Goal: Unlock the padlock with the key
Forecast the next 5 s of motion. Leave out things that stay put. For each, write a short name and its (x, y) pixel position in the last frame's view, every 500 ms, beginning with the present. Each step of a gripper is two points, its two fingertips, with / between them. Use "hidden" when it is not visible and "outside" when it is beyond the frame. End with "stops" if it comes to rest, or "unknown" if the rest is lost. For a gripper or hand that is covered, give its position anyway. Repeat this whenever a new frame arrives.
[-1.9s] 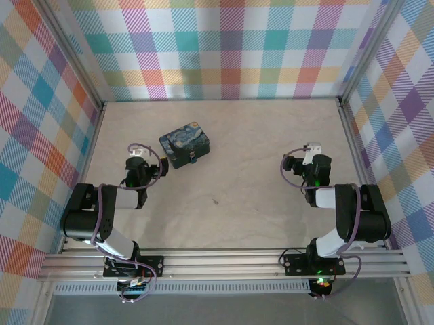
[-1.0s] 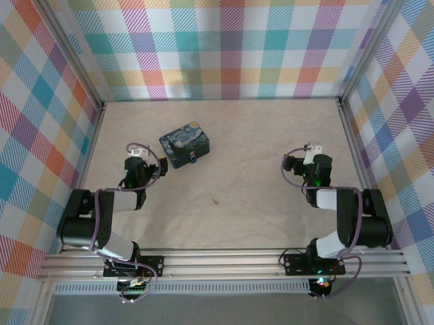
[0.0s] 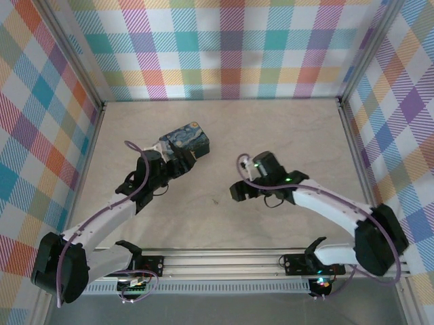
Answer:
robot's left gripper: (174, 165)/(191, 156) (167, 167)/(184, 156) (160, 169)/(179, 159) (159, 170)/(178, 159) (159, 170)/(178, 159) (166, 168)/(183, 156) (191, 160)/(203, 150) (215, 161)/(225, 156) (222, 161)/(230, 158) (228, 165)/(235, 162) (232, 166)/(236, 164)
robot's right gripper: (232, 191)/(248, 185) (215, 209)/(226, 200) (214, 205)/(221, 199) (214, 204)/(219, 200) (217, 199)/(217, 199) (227, 196)/(227, 196) (230, 179)/(230, 179) (232, 171)/(232, 171) (237, 170)/(237, 170) stops

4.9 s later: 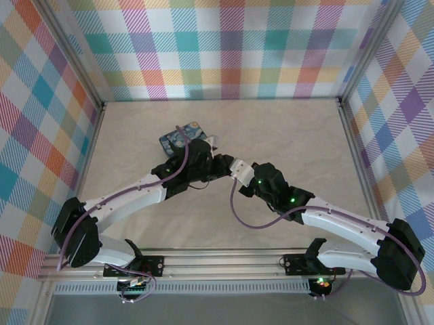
small metal key: hidden hidden hidden (232, 171) (237, 176) (239, 179) (239, 179) (239, 178) (239, 178) (239, 177) (241, 175)
robot's left gripper: (231, 166)/(236, 164) (233, 165)/(236, 165) (233, 166)/(233, 165) (230, 163)/(230, 163) (237, 172)/(237, 172) (239, 175)/(239, 175) (239, 175)/(239, 175) (239, 175)/(239, 175) (239, 175)/(239, 175) (239, 174)/(239, 174) (222, 152)/(233, 160)
robot's right gripper: (237, 170)/(237, 170) (237, 170)/(237, 170) (236, 173)/(239, 169) (247, 176)/(256, 166) (249, 179)/(252, 166) (248, 180)/(248, 169) (243, 183)/(242, 175) (241, 183)/(240, 178) (240, 183)/(240, 180) (240, 181)/(240, 181) (242, 179)/(242, 179)

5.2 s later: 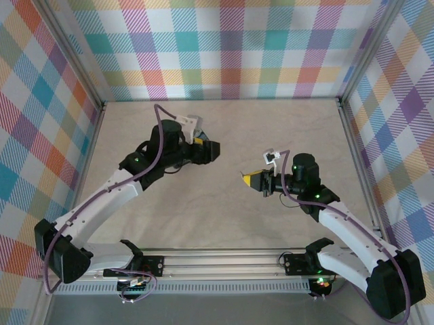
small metal key: (242, 174) (248, 173) (251, 176) (253, 178) (256, 178) (261, 176) (268, 176) (272, 175) (274, 175) (275, 175) (262, 176)
blue Starry Night tin box: (184, 145) (184, 145) (184, 145) (184, 145) (187, 148) (199, 154) (213, 163) (226, 165) (230, 164) stops
small blue padlock: hidden (193, 159) (193, 159) (193, 159) (191, 163) hidden hidden hidden hidden (222, 179) (222, 179)
robot's left gripper: (202, 142)/(219, 146) (190, 140)/(213, 139) (196, 135)/(218, 134) (201, 138)/(221, 138) (202, 143)/(221, 143) (208, 159)/(228, 161) (216, 172)/(236, 176) (232, 174)/(252, 178) (242, 170)/(261, 173) (235, 163)/(256, 167) (203, 164)/(224, 165)
robot's right gripper: (245, 178)/(245, 178) (250, 178)/(250, 178) (253, 181)/(253, 181) (255, 183)/(255, 183) (257, 183)/(257, 183) (263, 181)/(263, 181) (271, 181)/(271, 181) (274, 180)/(274, 180) (276, 180)/(276, 180) (276, 180)/(276, 180) (263, 180)/(263, 180)

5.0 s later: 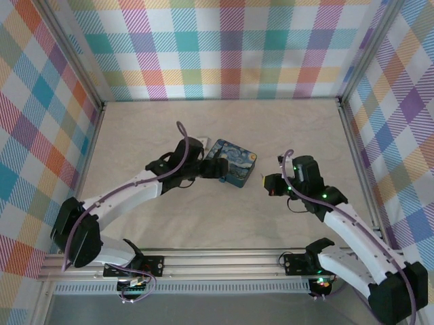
small metal key: (262, 176) (239, 168) (231, 161) (230, 164) (230, 164) (230, 164) (230, 164) (230, 164) (230, 164) (235, 161) (239, 159)
robot's left gripper: (204, 164)/(225, 165) (188, 176)/(207, 171) (193, 178)/(210, 174) (201, 181)/(219, 180) (212, 177)/(227, 180) (217, 177)/(229, 180) (220, 177)/(229, 179) (223, 177)/(230, 179) (224, 178)/(231, 179) stops
robot's right gripper: (264, 180)/(264, 180) (241, 172)/(241, 172) (233, 165)/(233, 165) (232, 169)/(232, 169) (232, 169)/(232, 169) (233, 169)/(233, 169) (233, 169)/(233, 169) (233, 169)/(233, 169) (233, 169)/(233, 169) (233, 169)/(233, 169) (241, 162)/(241, 162)

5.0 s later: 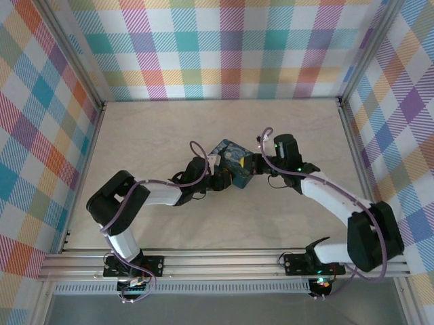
small metal key: (239, 159) (239, 184) (238, 190) (236, 189) (236, 187) (235, 186) stops
robot's right gripper: (241, 162)/(242, 162) (242, 189)/(242, 189) (240, 194)/(240, 194) (237, 192)/(237, 192) (238, 191)/(238, 191) (237, 189)/(237, 189) stops

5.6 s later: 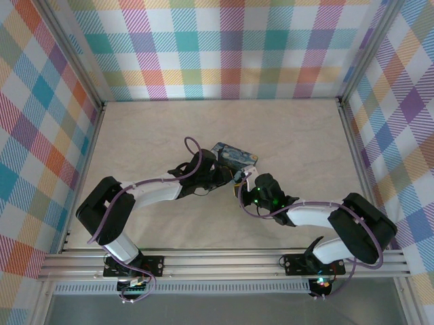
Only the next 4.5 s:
small metal key: (233, 185) (234, 183) (234, 181) (233, 180) (237, 182) (240, 179) (240, 178) stops
robot's right gripper: (234, 187)/(234, 187) (235, 186)/(235, 186) (235, 183)/(235, 183) (232, 182)/(232, 182) (239, 184)/(239, 183) (243, 179)/(243, 179) stops

